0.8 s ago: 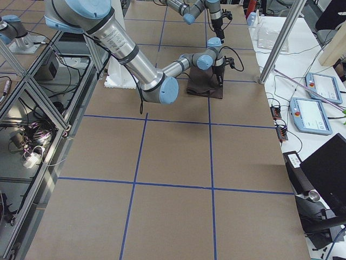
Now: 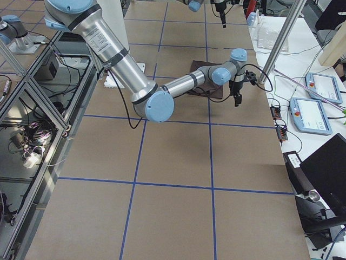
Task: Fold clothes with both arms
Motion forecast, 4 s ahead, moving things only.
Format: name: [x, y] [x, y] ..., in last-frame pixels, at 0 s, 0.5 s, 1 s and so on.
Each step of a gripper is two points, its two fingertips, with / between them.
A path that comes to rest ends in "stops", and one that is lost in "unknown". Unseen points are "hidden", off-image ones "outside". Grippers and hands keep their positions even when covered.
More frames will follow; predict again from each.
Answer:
robot's left gripper: [223, 22]/[224, 27] outside/[219, 1] outside outside outside outside stops
robot's right gripper: [232, 96]/[236, 107] [227, 131]/[234, 146] [203, 152]/[209, 170] [193, 158]/[198, 176] [191, 162]/[194, 181] [185, 168]/[186, 188] [185, 178]/[184, 198] [188, 178]/[187, 199] [189, 178]/[188, 198]

